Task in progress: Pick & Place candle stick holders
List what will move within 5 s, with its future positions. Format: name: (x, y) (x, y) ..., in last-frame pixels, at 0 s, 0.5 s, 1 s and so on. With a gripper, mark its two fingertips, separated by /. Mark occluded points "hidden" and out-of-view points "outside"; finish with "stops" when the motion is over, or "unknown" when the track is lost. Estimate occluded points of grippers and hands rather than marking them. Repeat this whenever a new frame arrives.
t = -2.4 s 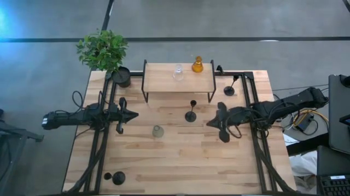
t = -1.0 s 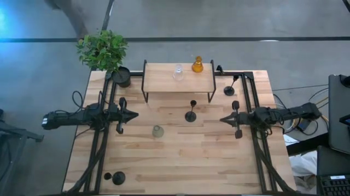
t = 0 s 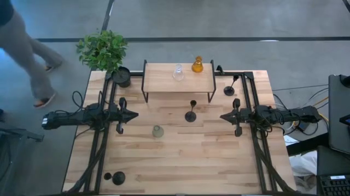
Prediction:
robot's left gripper: (139, 115)/(139, 115) (139, 115)/(139, 115) (139, 114)/(139, 115) (137, 112)/(137, 113) (139, 121)/(138, 122) (143, 126)/(142, 129) (146, 125)/(145, 130) (149, 125)/(148, 130) (154, 124)/(153, 129) (159, 128)/(158, 133) (161, 131)/(160, 136)

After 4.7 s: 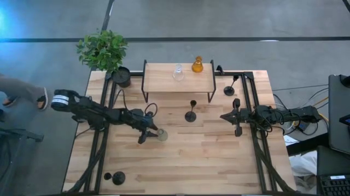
green glass vase: (162, 134) (164, 134) (165, 134) (165, 134) (165, 134) (165, 134) (164, 134) (167, 131) (164, 112) (162, 82) (160, 69)
robot's left gripper: (160, 130)/(159, 136) (162, 129)/(161, 135) (163, 126)/(162, 134) (165, 125)/(163, 134) (168, 126)/(166, 136) (169, 128)/(167, 137) (169, 130)/(168, 135) (172, 127)/(171, 131) (169, 106)/(170, 111) (160, 70)/(163, 73) (160, 63)/(164, 66)

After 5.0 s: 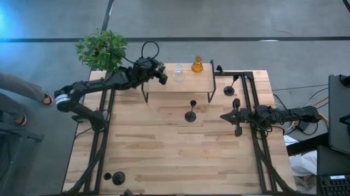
robot's left gripper: (160, 63)/(164, 66) (157, 58)/(161, 60) (153, 58)/(157, 59) (154, 59)/(158, 61) (156, 60)/(160, 61) (157, 60)/(161, 62) (157, 60)/(162, 62) (156, 59)/(163, 62) (155, 59)/(163, 63) (153, 61)/(161, 66) (151, 62)/(159, 66)

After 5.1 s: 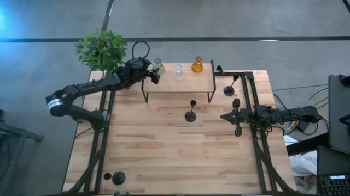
robot's left gripper: (150, 62)/(158, 67) (146, 71)/(153, 78) (141, 103)/(137, 112) (125, 131)/(117, 139) (118, 150)/(110, 156) (116, 161)/(107, 166) (113, 169)/(104, 173) (114, 174)/(104, 178) (116, 179)/(106, 183) (117, 179)/(107, 184) (117, 179)/(110, 182)

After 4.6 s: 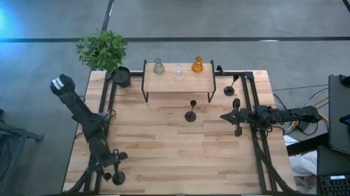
black candlestick holder: (115, 178) (115, 178) (115, 178) (114, 179) (116, 178) (124, 173) (144, 152) (156, 114) (159, 87) (160, 82) (160, 77)
robot's left gripper: (118, 179)/(108, 183) (117, 179)/(110, 182) (116, 180)/(110, 183) (114, 181)/(113, 182) (121, 179)/(120, 179) (128, 176)/(127, 177) (143, 151)/(143, 152) (154, 103)/(154, 104) (157, 75)/(157, 77) (161, 65)/(162, 66) (160, 66)/(161, 67)

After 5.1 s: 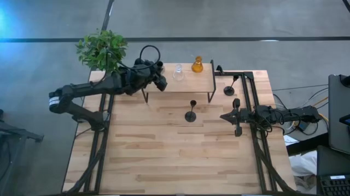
robot's left gripper: (159, 66)/(161, 67) (156, 69)/(157, 70) (155, 71)/(156, 71) (155, 69)/(156, 70) (155, 69)/(156, 69) (156, 70)/(157, 71) (157, 71)/(158, 72) (156, 71)/(158, 72) (155, 70)/(157, 71) (156, 70)/(159, 72) (149, 69)/(155, 75)

